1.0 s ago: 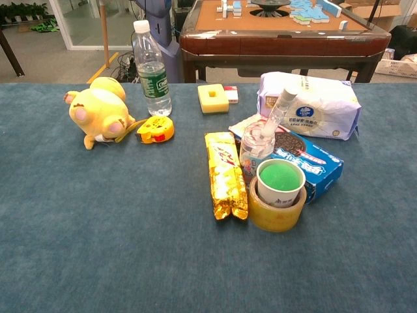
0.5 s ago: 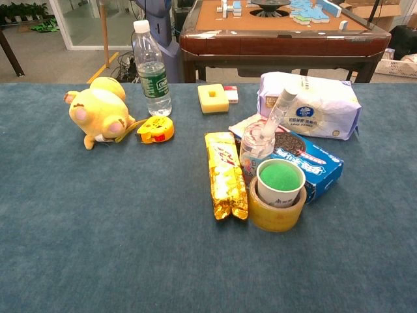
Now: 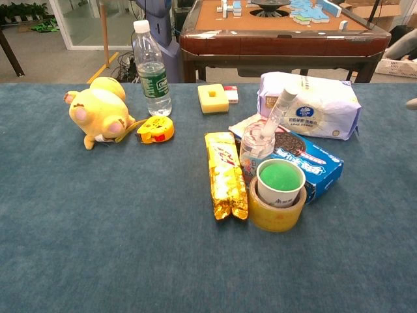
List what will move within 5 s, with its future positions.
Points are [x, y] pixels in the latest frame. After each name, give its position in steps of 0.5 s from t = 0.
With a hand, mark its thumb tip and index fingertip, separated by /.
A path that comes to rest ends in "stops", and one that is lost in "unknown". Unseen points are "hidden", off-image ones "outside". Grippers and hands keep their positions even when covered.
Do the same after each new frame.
clear test tube with white stopper: [270, 132] [270, 132] [270, 130] [271, 129] [272, 128] [273, 127] [286, 87] [325, 52] [330, 55] [341, 61] [343, 65]
five-fingered robot hand: [407, 105]/[387, 57] [321, 126]/[311, 95] [286, 131]/[278, 110] [269, 137]/[266, 118] [266, 134]/[264, 122] [264, 134]/[265, 123] [280, 95]/[281, 86] [324, 42]/[325, 35] [328, 47]/[328, 42] [335, 60]/[336, 53] [337, 64]/[337, 57]

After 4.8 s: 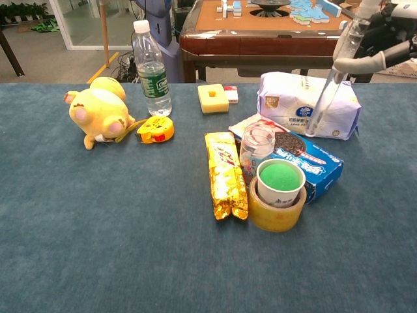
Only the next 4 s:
clear test tube with white stopper: [341, 65] [346, 65] [354, 66] [352, 65] [324, 62] [293, 60] [280, 78] [271, 105] [269, 119]
five-fingered robot hand: [335, 64]/[336, 57] [340, 65]/[340, 58] [347, 67]/[347, 60] [345, 65]/[346, 58] [319, 56]/[321, 50] [288, 53]/[290, 48] [274, 76]/[276, 70] [266, 109]/[266, 99] [265, 126]/[257, 104]

